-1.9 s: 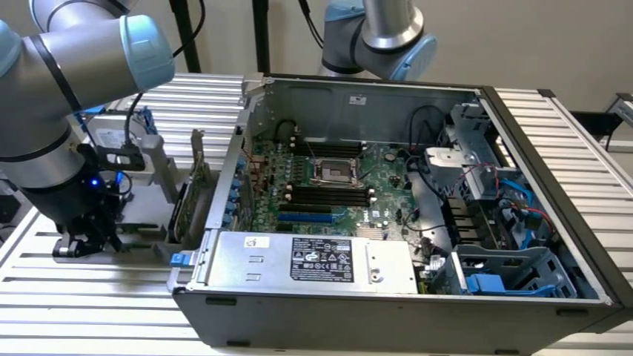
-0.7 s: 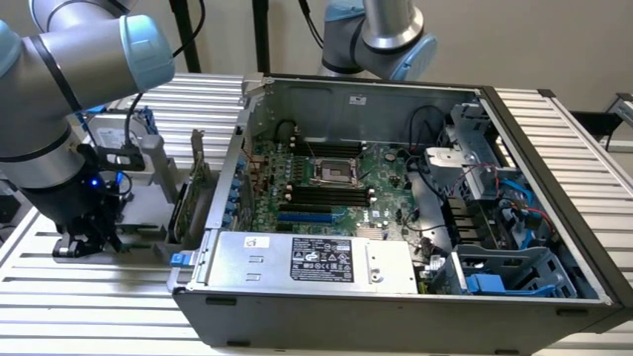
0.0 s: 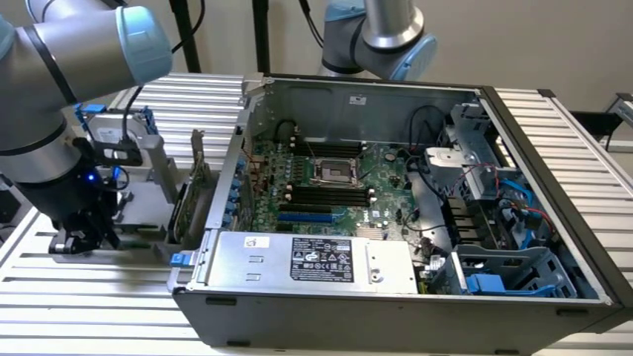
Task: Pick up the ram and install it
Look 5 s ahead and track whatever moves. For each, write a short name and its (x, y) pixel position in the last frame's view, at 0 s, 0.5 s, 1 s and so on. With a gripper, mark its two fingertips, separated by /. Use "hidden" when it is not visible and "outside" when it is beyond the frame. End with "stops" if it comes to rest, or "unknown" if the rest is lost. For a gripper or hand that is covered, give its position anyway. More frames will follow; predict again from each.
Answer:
green RAM stick: (101, 244) (94, 238) (87, 230) (81, 221) (85, 211) (89, 201) (93, 191) (101, 180) (110, 168) (120, 160) (135, 154)
gripper: (111, 245)/(110, 247) (107, 239)/(105, 241) (100, 230)/(99, 232) (95, 220)/(94, 222) (94, 211)/(93, 213) (96, 201)/(95, 203) (99, 191)/(98, 193) (103, 180)/(102, 182) (113, 168)/(112, 170) (127, 158)/(126, 161) (143, 152)/(142, 155)

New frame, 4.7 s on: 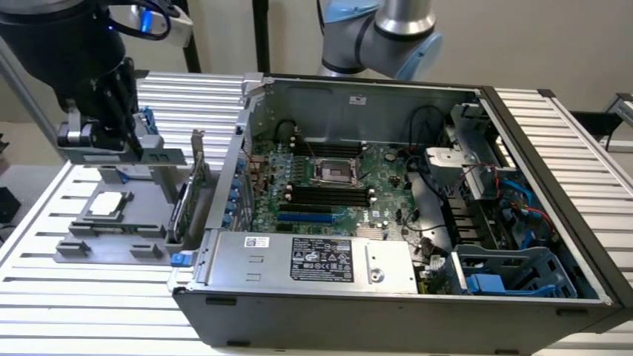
green RAM stick: (125, 156) (141, 153) (160, 151) (180, 151) (201, 150) (220, 151) (239, 151) (258, 151) (278, 151) (297, 150) (308, 145)
gripper: (133, 155)/(132, 158) (150, 151)/(149, 153) (168, 149)/(167, 151) (188, 148)/(187, 151) (207, 148)/(207, 151) (227, 149)/(227, 151) (247, 150)/(247, 152) (267, 150)/(267, 152) (287, 150)/(287, 153) (306, 150)/(306, 152) (319, 144)/(319, 146)

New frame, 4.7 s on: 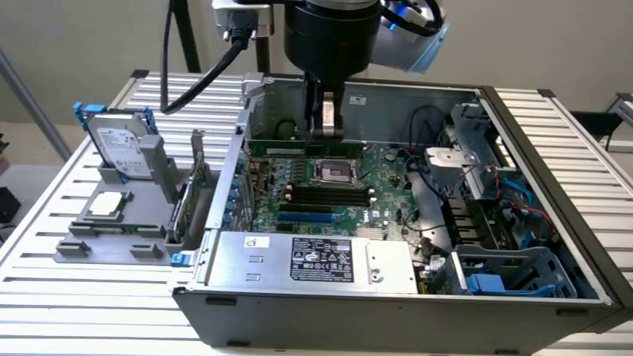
green RAM stick: (305, 149) (310, 143) (316, 136) (320, 133) (322, 132) (324, 130) stops
gripper: (313, 148)/(313, 150) (321, 140)/(322, 143) (324, 134)/(325, 136) (327, 130)/(327, 132) (330, 129)/(330, 131) stops

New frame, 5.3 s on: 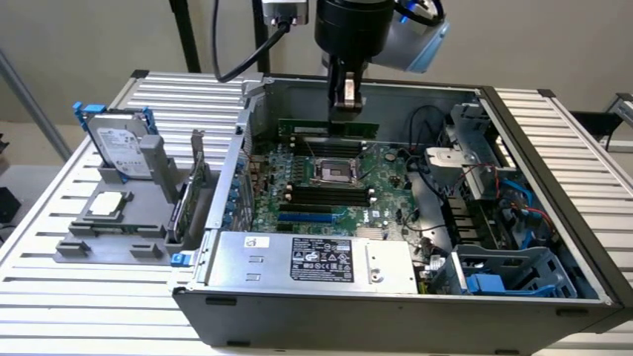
green RAM stick: (328, 130) (329, 131) (330, 134) (330, 139) (332, 144) (333, 148) (336, 153) (337, 156) (337, 160) (336, 163) (335, 166)
gripper: (334, 127)/(335, 129) (336, 129)/(336, 131) (337, 133)/(337, 135) (337, 138)/(337, 140) (336, 143)/(337, 145) (339, 147)/(339, 149) (342, 152)/(342, 154) (343, 156)/(343, 158) (343, 159)/(343, 160) stops

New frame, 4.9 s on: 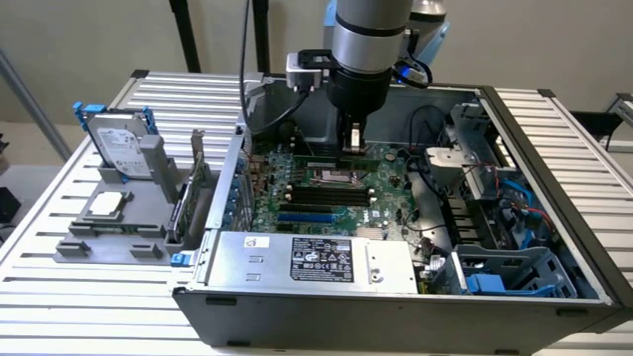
green RAM stick: (335, 165) (335, 169) (334, 173) (334, 177) (333, 182) (332, 186) (331, 189) stops
gripper: (342, 163)/(342, 165) (341, 166)/(341, 168) (341, 170)/(341, 172) (340, 175)/(340, 176) (339, 179)/(339, 181) (338, 184)/(338, 185) (336, 188)/(337, 189) stops

